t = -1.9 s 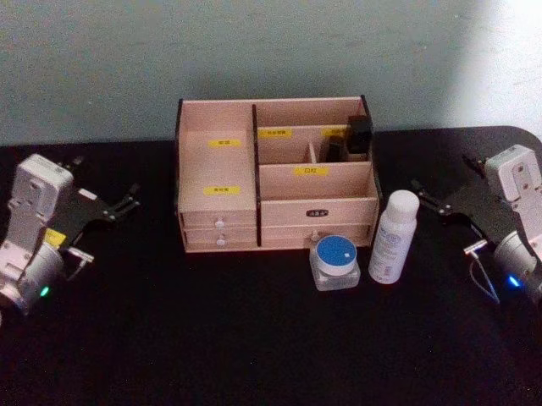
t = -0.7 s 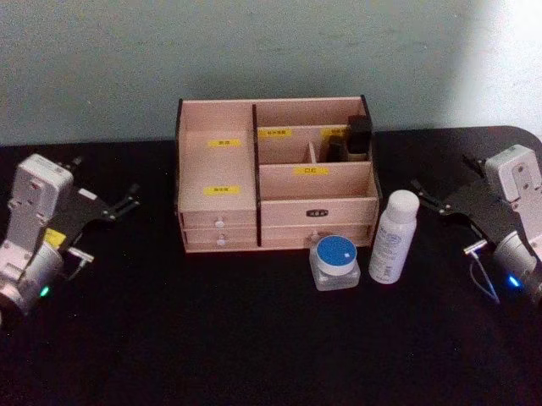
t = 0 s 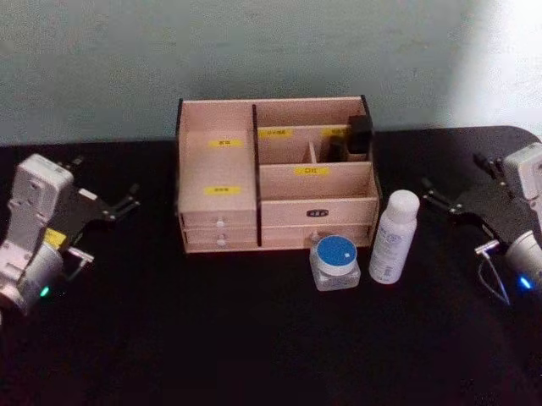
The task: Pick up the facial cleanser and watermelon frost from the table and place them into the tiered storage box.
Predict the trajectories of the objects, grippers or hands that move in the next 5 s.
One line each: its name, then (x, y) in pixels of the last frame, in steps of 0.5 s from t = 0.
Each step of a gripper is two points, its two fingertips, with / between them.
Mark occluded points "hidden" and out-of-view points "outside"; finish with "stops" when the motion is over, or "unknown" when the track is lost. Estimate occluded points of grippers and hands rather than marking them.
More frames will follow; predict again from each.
robot's right gripper: (428, 181)/(478, 155) (444, 193)/(496, 171) (446, 225)/(497, 200) (430, 257)/(477, 228) (404, 264)/(447, 233) (392, 260)/(434, 230) (386, 252)/(427, 223) (378, 245)/(417, 217) (373, 240)/(412, 212) stops

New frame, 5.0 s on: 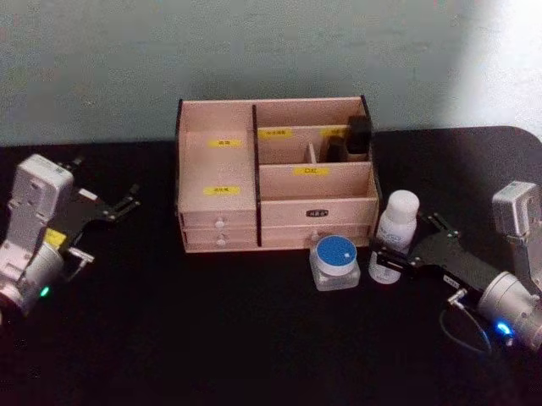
white spray bottle: (394, 238) (394, 238) (396, 235) (397, 233) (397, 231) (394, 219) (392, 207) (380, 188) (360, 164) (342, 140) (329, 124)
robot's right gripper: (374, 238)/(414, 212) (374, 238)/(414, 212) (377, 235)/(409, 214) (382, 232)/(405, 216) (382, 232)/(405, 216) (382, 222)/(406, 206) (378, 209)/(401, 191) (365, 188)/(387, 169) (342, 164)/(364, 144) (326, 140)/(347, 121) (313, 124)/(334, 105)

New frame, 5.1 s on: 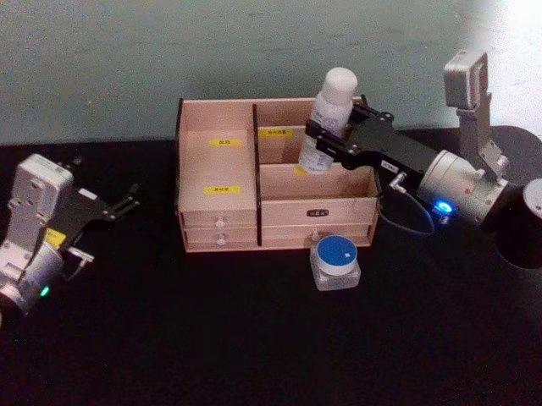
white spray bottle: (327, 121) (320, 109) (307, 108) (299, 108) (294, 113) (293, 119) (296, 124) (297, 130) (296, 134) stops
robot's right gripper: (312, 121)/(333, 103) (304, 109)/(325, 92) (291, 109)/(311, 92) (284, 109)/(303, 92) (278, 114)/(298, 98) (278, 120)/(298, 104) (281, 124)/(301, 109) (281, 124)/(301, 109) (277, 128)/(307, 105) (276, 130)/(309, 104) (286, 122)/(321, 94)

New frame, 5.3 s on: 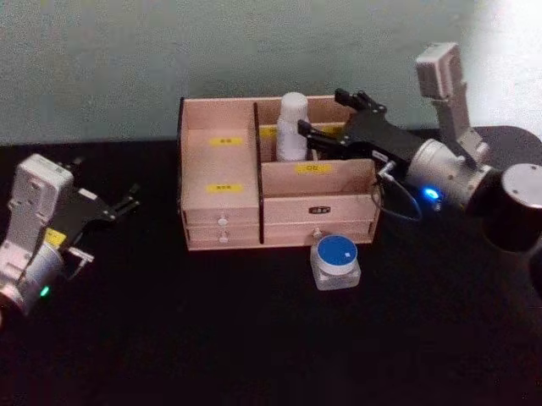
robot's right gripper: (303, 123)/(340, 93) (333, 154)/(369, 119) (340, 217)/(371, 179) (334, 246)/(361, 208) (329, 260)/(356, 222) (330, 267)/(356, 230) stops

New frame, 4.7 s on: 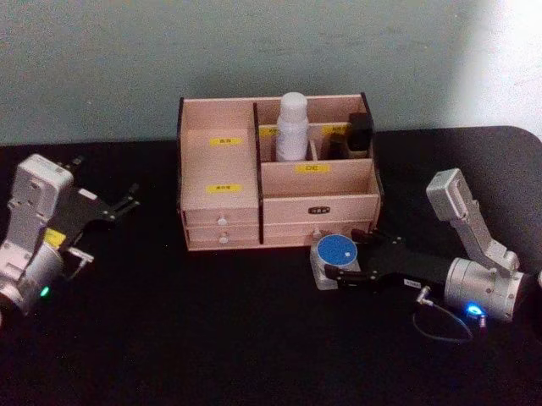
clear jar with blue lid: (335, 263) (335, 262) (335, 260) (336, 259) (336, 259) (335, 261) (334, 259) (331, 253) (318, 244) (298, 226) (277, 206)
robot's right gripper: (328, 267)/(354, 232) (328, 267)/(354, 233) (329, 263)/(351, 235) (330, 261)/(349, 237) (330, 262)/(349, 237) (330, 265)/(348, 238) (329, 263)/(346, 236) (327, 258)/(344, 229) (314, 249)/(329, 218) (294, 232)/(309, 199) (273, 212)/(287, 179)

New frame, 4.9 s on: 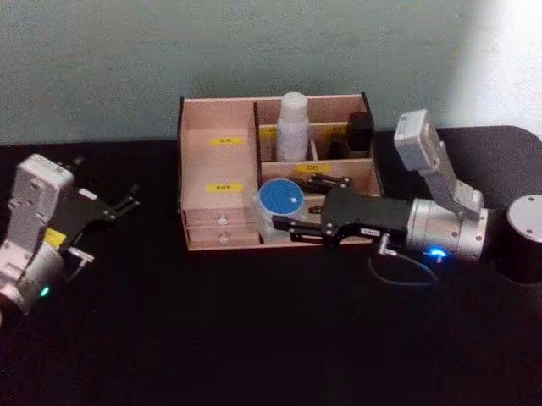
clear jar with blue lid: (280, 210) (265, 192) (246, 180) (236, 172) (228, 166) (225, 166) (224, 167) (224, 169) (224, 171) stops
robot's right gripper: (276, 216)/(290, 182) (260, 197)/(276, 165) (241, 184)/(257, 153) (228, 175)/(245, 145) (220, 169)/(238, 141) (218, 170)/(236, 144) (218, 170)/(236, 144) (218, 170)/(236, 145) (216, 176)/(241, 141) (216, 176)/(241, 141) (214, 170)/(239, 133)

